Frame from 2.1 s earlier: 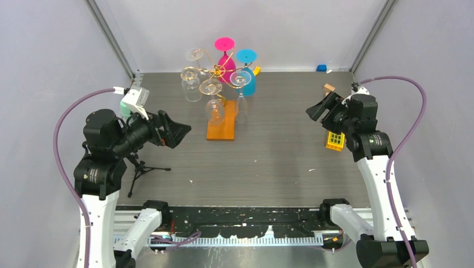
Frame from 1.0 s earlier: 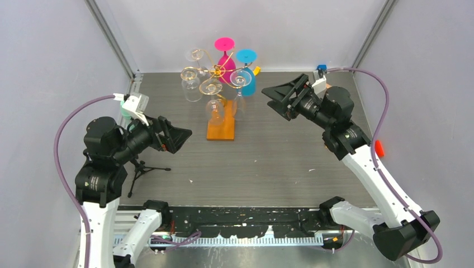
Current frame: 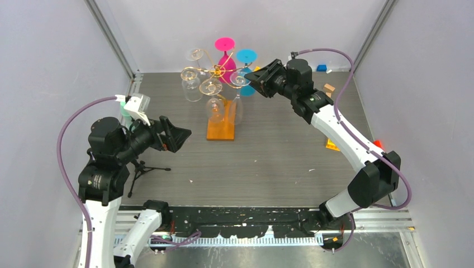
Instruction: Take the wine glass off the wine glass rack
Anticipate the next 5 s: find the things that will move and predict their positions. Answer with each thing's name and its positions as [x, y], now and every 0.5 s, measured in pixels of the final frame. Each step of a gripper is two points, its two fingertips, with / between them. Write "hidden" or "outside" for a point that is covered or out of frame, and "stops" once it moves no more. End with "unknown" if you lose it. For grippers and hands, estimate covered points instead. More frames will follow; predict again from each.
clear champagne flute: [238, 99] [241, 97] [240, 96] [235, 95] [240, 97] [251, 100] [263, 103] [264, 125] [258, 142] [256, 145] [252, 137]
robot's left gripper: [170, 123]/[191, 129] [170, 124]/[191, 129] [169, 124]/[189, 129] [169, 124]/[189, 129] [168, 124]/[189, 130] [168, 125]/[189, 129] [180, 124]/[198, 130] [217, 133]/[229, 145] [257, 129]/[264, 151] [267, 136]/[268, 139] [262, 130]/[263, 131]
robot's right gripper: [247, 76]/[250, 82] [246, 76]/[246, 77] [248, 74]/[248, 74] [244, 74]/[244, 75] [238, 70]/[238, 70] [248, 66]/[248, 66] [266, 75]/[266, 75] [275, 112]/[275, 112] [269, 122]/[269, 122] [269, 122]/[269, 123] [270, 116]/[273, 128]

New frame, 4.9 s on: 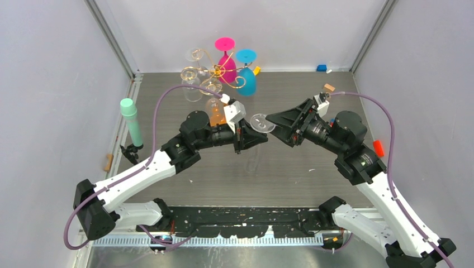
clear champagne flute: [256, 144] [241, 119] [238, 110] [238, 107] [243, 103] [254, 95] [272, 87] [308, 106] [286, 122] [286, 116] [283, 112]
robot's left gripper: [266, 136]/[267, 137] [246, 107]/[246, 108] [228, 89]/[229, 89] [225, 85]/[226, 85] [226, 83]/[226, 83] [226, 91]/[235, 92] [213, 114]/[229, 125] [208, 132]/[226, 145] [207, 142]/[225, 155] stops
robot's right gripper: [268, 116]/[269, 128] [276, 123]/[280, 133] [268, 118]/[267, 128] [266, 115]/[263, 119] [265, 114]/[263, 115] [266, 108]/[266, 108] [292, 98]/[292, 98] [311, 111]/[312, 111] [286, 120]/[286, 120] [287, 108]/[287, 108] [281, 101]/[287, 102]

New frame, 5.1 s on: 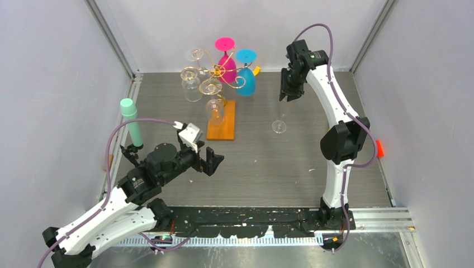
clear round wine glass: [214, 104] [214, 104] [214, 104] [214, 104] [214, 104] [214, 104] [209, 103] [203, 103] [209, 103] [214, 103] [217, 101]
robot's left gripper: [205, 143]/[223, 156] [204, 136]/[224, 149] [210, 86]/[235, 97] [199, 78]/[219, 79] [195, 81]/[209, 79] [183, 85]/[201, 84] [175, 92]/[195, 94] [176, 95]/[196, 97] stops
robot's right gripper: [281, 100]/[287, 100] [282, 91]/[291, 92] [292, 103]/[300, 105] [291, 120]/[298, 122] [260, 110]/[267, 117] [222, 90]/[230, 100] [216, 84]/[221, 91] [214, 83]/[216, 86] [218, 83]/[222, 88] [224, 83]/[229, 91] [221, 82]/[225, 88]

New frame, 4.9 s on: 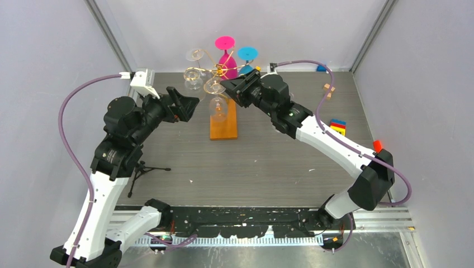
clear round wine glass: [217, 101] [216, 101] [220, 100] [221, 100] [212, 99] [214, 92] [226, 94] [234, 105] [232, 129] [229, 135] [225, 131]
robot's left gripper: [177, 96]/[197, 98] [178, 97]/[198, 98] [177, 97]/[198, 98] [177, 97]/[198, 99] [175, 98]/[195, 99] [173, 100]/[194, 102] [176, 101]/[196, 104] [199, 107]/[215, 118] [226, 113]/[235, 131] [237, 123]/[239, 127] [234, 119]/[234, 120]
robot's right gripper: [222, 83]/[226, 89] [220, 86]/[221, 88] [222, 87]/[222, 87] [219, 87]/[220, 87] [211, 86]/[211, 86] [213, 77]/[213, 77] [227, 77]/[227, 77] [240, 88]/[240, 88] [240, 113]/[240, 113] [238, 117]/[238, 117] [237, 104]/[240, 121]

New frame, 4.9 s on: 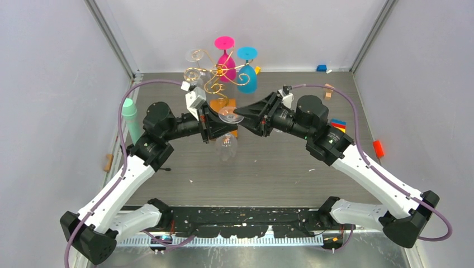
clear round wine glass: [227, 136] [218, 119] [210, 111] [202, 103] [202, 100] [203, 99] [242, 79] hidden [317, 110] [309, 114] [305, 120]
robot's left gripper: [236, 124]/[236, 125] [216, 96]/[217, 96] [198, 86]/[198, 85] [191, 82]/[191, 82] [189, 81]/[189, 81] [189, 83]/[193, 81] [206, 98]/[218, 107] [207, 114]/[222, 127] [206, 120]/[222, 132] [204, 122]/[220, 134] [202, 122]/[219, 134]
robot's right gripper: [235, 111]/[236, 119] [253, 111]/[258, 122] [231, 120]/[234, 124] [227, 113]/[225, 116] [223, 109]/[220, 111] [221, 106]/[220, 107] [252, 84]/[253, 84] [307, 75]/[310, 76] [316, 95]/[318, 95] [303, 107]/[305, 107] [301, 112]/[303, 113]

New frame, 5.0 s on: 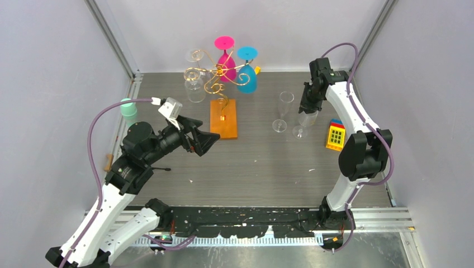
robot's left gripper: [202, 122]/[219, 134] [198, 112]/[217, 122] [184, 77]/[208, 75] [170, 73]/[191, 67] [176, 77]/[183, 72] [183, 75]/[189, 70] stops
robot's right gripper: [301, 112]/[303, 113] [300, 109]/[307, 111] [310, 98]/[318, 101] [307, 107]/[315, 110] [307, 108]/[314, 111] stops

